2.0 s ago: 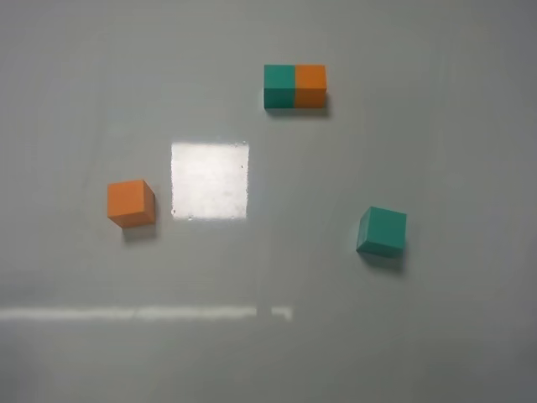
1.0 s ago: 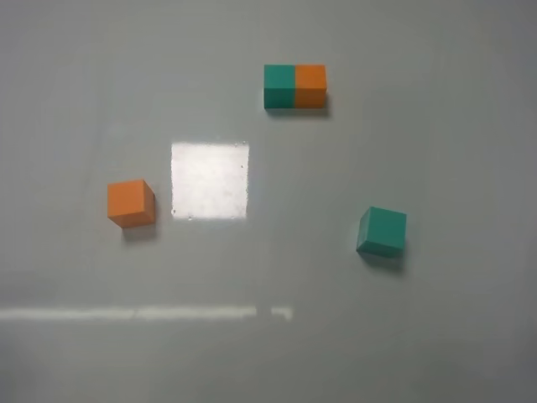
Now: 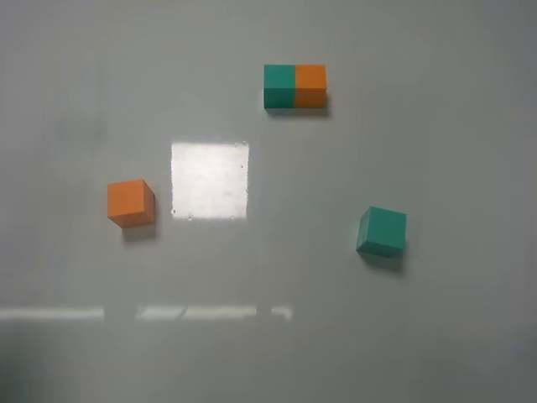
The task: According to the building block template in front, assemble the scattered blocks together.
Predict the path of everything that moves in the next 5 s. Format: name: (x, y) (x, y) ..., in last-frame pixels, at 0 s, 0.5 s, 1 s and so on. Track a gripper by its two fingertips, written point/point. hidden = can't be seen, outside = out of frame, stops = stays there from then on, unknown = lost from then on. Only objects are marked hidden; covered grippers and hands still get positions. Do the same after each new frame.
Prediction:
teal cube: (382, 232) (382, 232) (382, 232) (382, 232) (382, 232) (382, 231) (385, 229) (370, 204) (339, 167) (156, 46) hidden
black robot gripper: outside (89, 145)/(72, 104) (241, 187)/(242, 160) (325, 229)/(323, 203) (381, 258)/(384, 232) (385, 271)/(385, 221) (376, 247)/(377, 216) (364, 213)/(361, 187) (338, 173)/(329, 147) (158, 76)/(129, 27) outside

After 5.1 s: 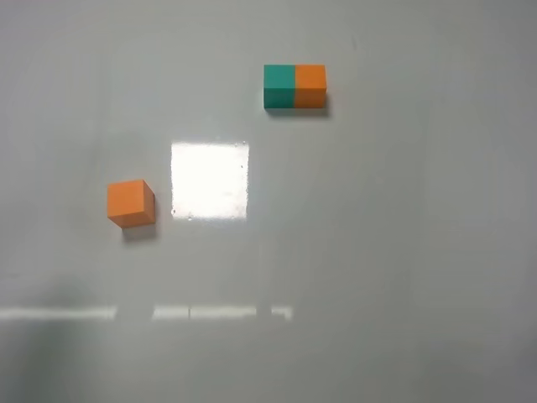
teal cube: hidden (0, 195) (55, 198) (69, 204) (82, 209) (95, 215) (96, 215) (97, 216) (117, 212) (164, 197) (211, 183)
orange cube: (131, 203) (131, 203) (131, 203) (131, 204) (132, 204) (133, 205) (133, 205) (133, 205) (153, 201) (199, 188) (245, 175)
black robot gripper: outside outside (53, 219)/(42, 186) (76, 225)/(63, 188) (99, 232)/(84, 190) (122, 238)/(105, 191) (136, 239)/(119, 191) (137, 234)/(121, 193) (151, 222)/(137, 189) (198, 209)/(184, 176) (245, 196)/(231, 163)

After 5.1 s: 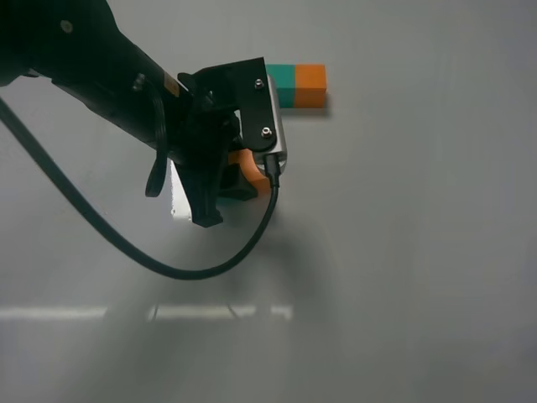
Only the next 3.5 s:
teal cube: (219, 181) (263, 180) stops
orange cube: (253, 173) (298, 179) stops
black robot gripper: (253, 194)/(238, 160) (294, 198)/(286, 160) (301, 202)/(292, 164) (291, 179)/(279, 147) (264, 134)/(249, 95) outside outside outside

